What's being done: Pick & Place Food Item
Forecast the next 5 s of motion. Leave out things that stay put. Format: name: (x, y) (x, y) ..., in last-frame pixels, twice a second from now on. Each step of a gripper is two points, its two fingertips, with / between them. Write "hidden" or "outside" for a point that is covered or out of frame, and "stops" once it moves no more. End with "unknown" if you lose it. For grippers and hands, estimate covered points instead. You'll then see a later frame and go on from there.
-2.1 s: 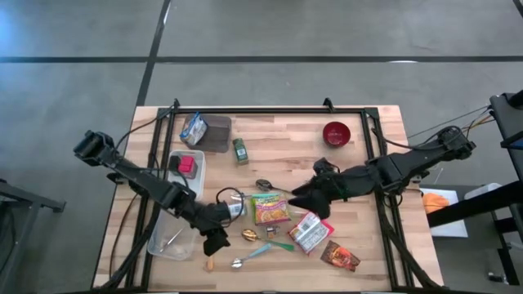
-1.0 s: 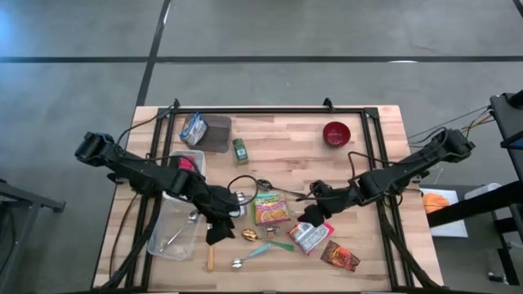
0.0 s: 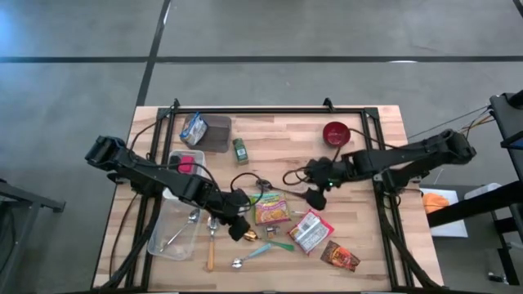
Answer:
black spoon: (277, 189) (277, 189) (277, 189) (277, 189) (277, 188) (276, 186) (273, 174) (267, 164) (261, 167) (258, 176) (257, 182)
robot's left gripper: (242, 225)/(247, 232) (240, 227)/(244, 234) (232, 224)/(235, 232) (230, 223)/(233, 231) (229, 223)/(233, 231) (229, 223)/(233, 231) (231, 220)/(235, 228) (248, 204)/(253, 211) (263, 186)/(267, 194) (264, 178)/(271, 191) (269, 174)/(274, 190)
robot's right gripper: (301, 196)/(306, 183) (296, 190)/(298, 183) (287, 198)/(288, 191) (288, 200)/(288, 188) (287, 190)/(288, 190) (286, 187)/(286, 187) (284, 182)/(284, 182) (275, 172)/(275, 172) (268, 174)/(268, 174) (265, 187)/(265, 187) (263, 195)/(263, 195)

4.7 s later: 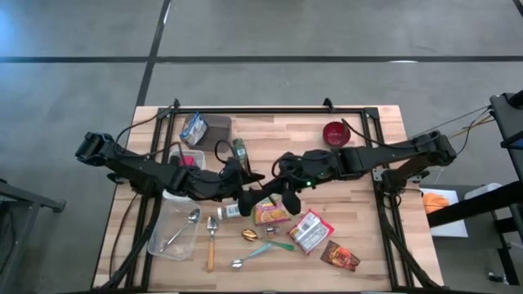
black spoon: (257, 180) (257, 184) (257, 183) hidden hidden hidden (185, 221) (181, 228) (178, 232) stops
robot's left gripper: (266, 176)/(273, 191) (270, 176)/(273, 189) (271, 183)/(271, 184) (270, 186)/(270, 186) (246, 182)/(247, 182) (206, 206)/(206, 206) (186, 219)/(186, 219) (183, 231)/(183, 231) (179, 236)/(179, 236) stops
robot's right gripper: (263, 190)/(263, 190) (263, 195)/(263, 195) (263, 195)/(263, 195) (263, 199)/(263, 197) (263, 205)/(263, 192) (265, 207)/(265, 192) (270, 210)/(271, 195) (272, 213)/(273, 199) stops

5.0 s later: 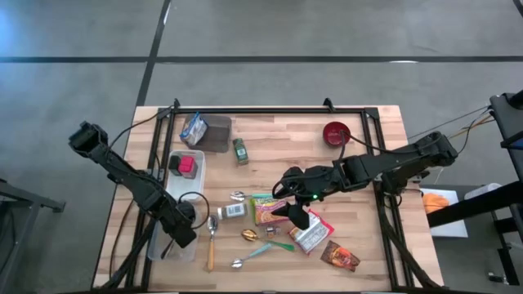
robot's left gripper: (180, 237)/(180, 237) (178, 238)/(181, 241) (177, 236)/(183, 243) (183, 240)/(191, 247) (198, 233)/(202, 243) (216, 210)/(219, 223) (225, 205)/(226, 219) (227, 205)/(227, 223) (224, 204)/(225, 223) stops
robot's right gripper: (272, 213)/(273, 199) (272, 213)/(273, 199) (272, 214)/(273, 199) (272, 214)/(273, 199) (273, 215)/(274, 201) (273, 215)/(274, 201) (273, 216)/(274, 202) (275, 220)/(275, 205) (280, 226)/(278, 210) stops

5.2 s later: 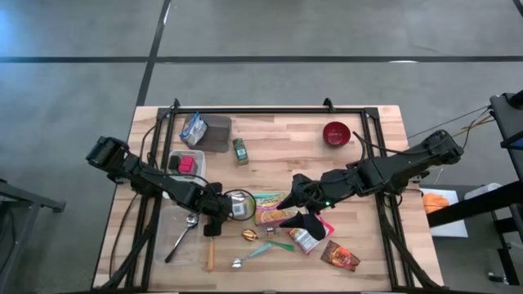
white-capped spice bottle: (233, 211) (233, 211) (237, 212) (251, 211) (260, 212) (261, 207) (267, 203) (267, 201) (268, 198) (270, 188) (275, 172)
robot's left gripper: (223, 207)/(223, 219) (223, 209)/(223, 219) (224, 214)/(224, 224) (240, 211)/(241, 221) (247, 210)/(246, 221) (249, 208)/(248, 219) (258, 205)/(256, 217) (258, 204)/(257, 216) (260, 193)/(259, 209) (260, 186)/(258, 202) (269, 162)/(267, 178)
robot's right gripper: (280, 226)/(277, 210) (280, 226)/(278, 211) (280, 226)/(278, 210) (285, 227)/(282, 210) (278, 219)/(277, 203) (274, 213)/(273, 198) (271, 210)/(269, 195) (270, 207)/(268, 197) (269, 206)/(267, 196) (274, 195)/(271, 184) (282, 175)/(279, 163)

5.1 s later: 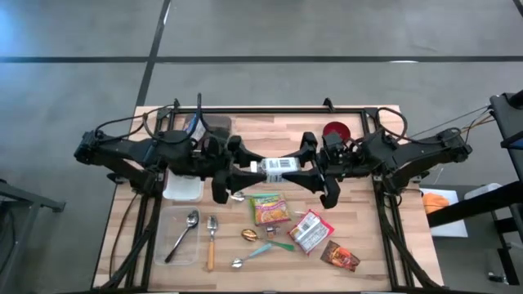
white-capped spice bottle: (276, 168) (276, 167) (274, 167) (253, 174) (202, 175) (189, 165) hidden (198, 161) stops
white plastic container: (185, 176) (185, 176) (185, 176) (185, 176) (185, 176) (185, 176) (187, 176) (193, 175) stops
robot's left gripper: (269, 161)/(267, 177) (269, 161)/(267, 174) (270, 166)/(268, 179) (245, 163)/(247, 175) (197, 167)/(202, 177) (178, 172)/(186, 178) (189, 176)/(198, 181) (199, 170)/(202, 179) (199, 157)/(203, 166) (197, 156)/(201, 165) (197, 153)/(202, 161)

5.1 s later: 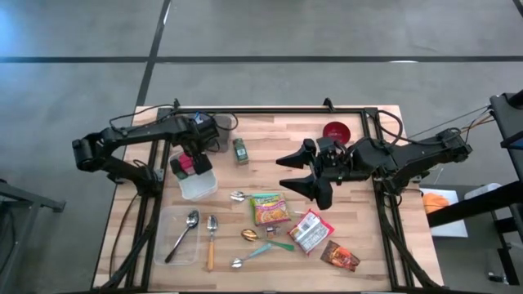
robot's left gripper: (197, 153)/(201, 161) (192, 152)/(200, 167) (190, 147)/(201, 161) (221, 166)/(229, 178) (225, 178)/(232, 192) stops
robot's right gripper: (279, 182)/(276, 163) (279, 183)/(276, 163) (276, 175)/(279, 161) (287, 192)/(297, 184) (304, 211)/(318, 205) (318, 234)/(333, 228) (315, 229)/(329, 225) (315, 232)/(327, 229) (317, 229)/(323, 227) (317, 227)/(321, 226) (312, 226)/(322, 223)

